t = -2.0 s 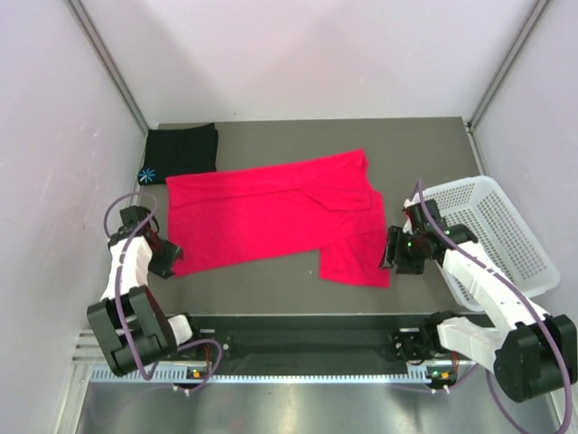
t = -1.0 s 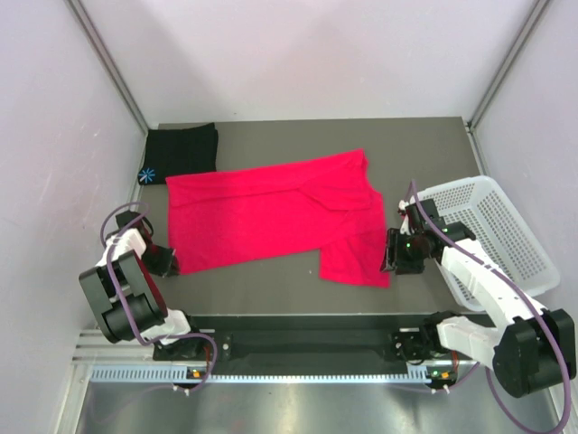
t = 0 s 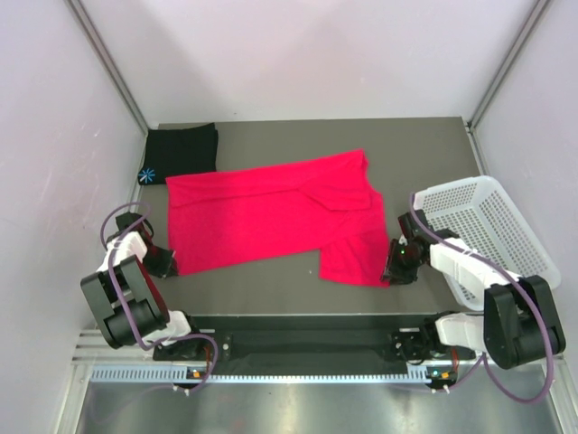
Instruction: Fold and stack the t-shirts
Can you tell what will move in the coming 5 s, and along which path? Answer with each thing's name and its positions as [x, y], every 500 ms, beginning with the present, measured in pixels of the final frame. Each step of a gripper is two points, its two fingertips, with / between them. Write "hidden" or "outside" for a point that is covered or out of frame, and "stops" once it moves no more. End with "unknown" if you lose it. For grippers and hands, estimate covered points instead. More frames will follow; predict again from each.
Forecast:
red t-shirt: [282, 217] [283, 219] [283, 230] [278, 222] [278, 219] [284, 226] [282, 224] [280, 216] [279, 213] stops
robot's left gripper: [176, 274]/[176, 274] [175, 277]/[175, 277] [169, 288]/[169, 288] [159, 258]/[159, 258] [174, 265]/[174, 265] [174, 287]/[174, 287] [170, 274]/[170, 274] [172, 250]/[172, 250] [171, 237]/[171, 237] [172, 234]/[172, 234] [171, 229]/[171, 229]
robot's right gripper: [383, 279]/[390, 282] [390, 280]/[390, 280] [397, 284]/[397, 284] [382, 215]/[382, 215] [397, 228]/[397, 228] [414, 267]/[414, 267] [410, 251]/[410, 251] [391, 194]/[391, 194] [382, 178]/[382, 178] [379, 176]/[379, 176] [376, 170]/[376, 170]

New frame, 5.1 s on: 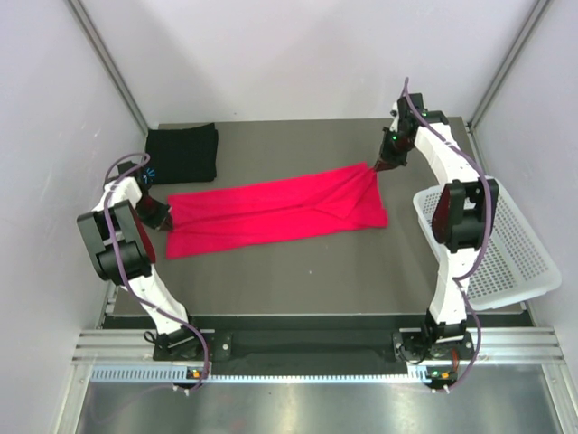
robot's left gripper: [172, 230]/[172, 230] [172, 226]/[172, 226] [158, 221]/[165, 212] [171, 252]/[179, 241] [176, 258]/[182, 248] [177, 260]/[182, 251] [175, 261]/[182, 250] [175, 259]/[181, 248] [176, 254]/[176, 254] [174, 257]/[174, 257] [166, 272]/[171, 259]
robot's right gripper: [376, 171]/[376, 171] [374, 170]/[374, 170] [366, 166]/[373, 168] [384, 193]/[399, 197] [381, 208]/[390, 210] [380, 208]/[380, 208] [381, 203]/[388, 204] [377, 210]/[392, 211] [375, 218]/[388, 220] [385, 226]/[385, 226] [381, 221]/[390, 221]

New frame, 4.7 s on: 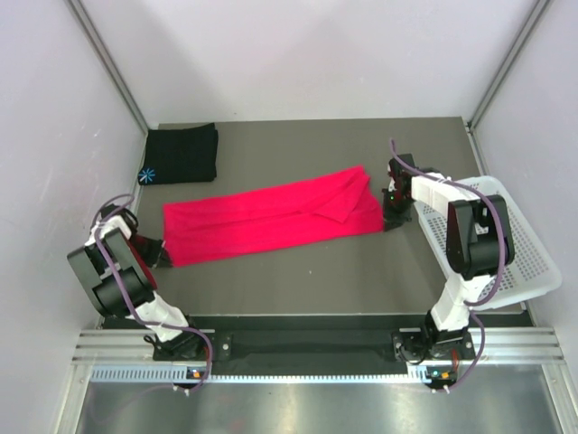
robot's left gripper: [171, 265]/[171, 265] [159, 263]/[165, 252] [170, 234]/[176, 226] [167, 230]/[174, 224] [172, 233]/[172, 233] [169, 233]/[169, 233] [167, 229]/[167, 229] [169, 233]/[169, 233] stops
robot's right gripper: [386, 229]/[386, 229] [377, 201]/[388, 202] [365, 194]/[374, 194] [365, 196]/[373, 196] [366, 198]/[374, 199] [369, 196]/[377, 197] [363, 189]/[372, 191] [359, 180]/[367, 182] [364, 183]/[364, 183] [367, 173]/[368, 173] [368, 171]/[368, 171]

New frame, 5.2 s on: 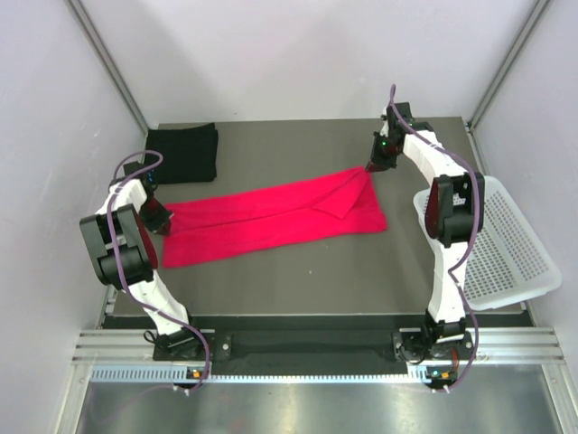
red t-shirt: [274, 217] [273, 217] [273, 217] [273, 217] [273, 217] [273, 217] [272, 216] [274, 214] [289, 202] [291, 198] [292, 196]
robot's left gripper: [167, 235]/[167, 235] [166, 232]/[166, 232] [151, 231]/[166, 218] [195, 217]/[211, 208] [227, 221]/[241, 215] [228, 220]/[241, 214] [231, 212]/[244, 207] [233, 205]/[247, 200] [233, 197]/[247, 192] [216, 199]/[231, 193] [209, 205]/[224, 198]
robot's right gripper: [368, 171]/[368, 171] [367, 172]/[367, 172] [367, 168]/[376, 170] [378, 204]/[393, 209] [369, 225]/[383, 234] [375, 225]/[386, 233] [378, 220]/[383, 224] [381, 209]/[381, 209] [383, 152]/[383, 152] [373, 151]/[385, 154] [289, 245]/[303, 247]

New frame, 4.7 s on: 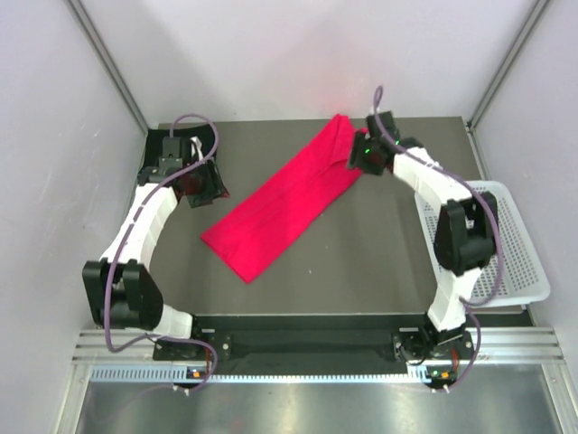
red t-shirt: [292, 196] [292, 196] [292, 196] [292, 196] [292, 196] [293, 197] [312, 219] [321, 228] stops
robot's left gripper: [213, 201]/[228, 195] [207, 208]/[222, 201] [199, 227]/[214, 215] [193, 218]/[209, 205] [192, 219]/[208, 206] [191, 219]/[209, 207] [216, 235]/[237, 225] [247, 253]/[264, 247] [259, 227]/[277, 222] [285, 155]/[300, 151] [296, 140]/[309, 136]
robot's right gripper: [348, 168]/[362, 172] [274, 269]/[288, 273] [248, 274]/[260, 283] [245, 279]/[252, 286] [245, 276]/[252, 284] [252, 281]/[252, 281] [307, 313]/[307, 313] [346, 310]/[358, 311] [364, 223]/[380, 229] [364, 157]/[378, 163] [367, 160]/[380, 167]

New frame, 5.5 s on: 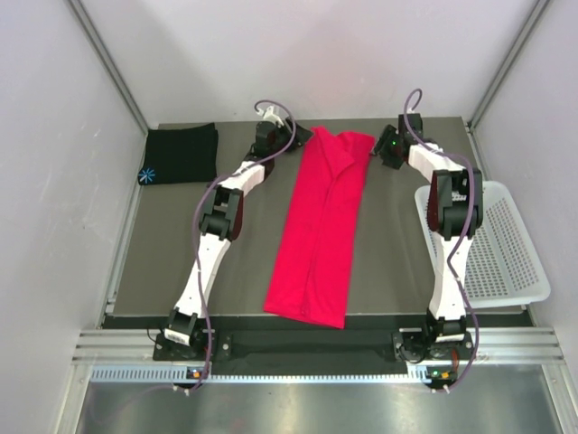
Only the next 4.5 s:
red t-shirt: [321, 228] [320, 228] [318, 226] [313, 222] stops
robot's left gripper: [304, 138]/[313, 133] [311, 138]/[312, 137] [300, 135]/[300, 135] [285, 135]/[285, 135] [274, 133]/[280, 130] [264, 136]/[272, 131] [258, 204]/[268, 200] [253, 242]/[263, 237] [254, 248]/[264, 242] [257, 250]/[266, 244]
robot's right gripper: [371, 155]/[383, 163] [370, 153]/[380, 160] [368, 145]/[373, 150] [359, 139]/[363, 143] [356, 141]/[361, 146] [360, 158]/[369, 163] [356, 203]/[367, 207] [335, 180]/[345, 185] [323, 158]/[330, 164] [320, 148]/[326, 155]

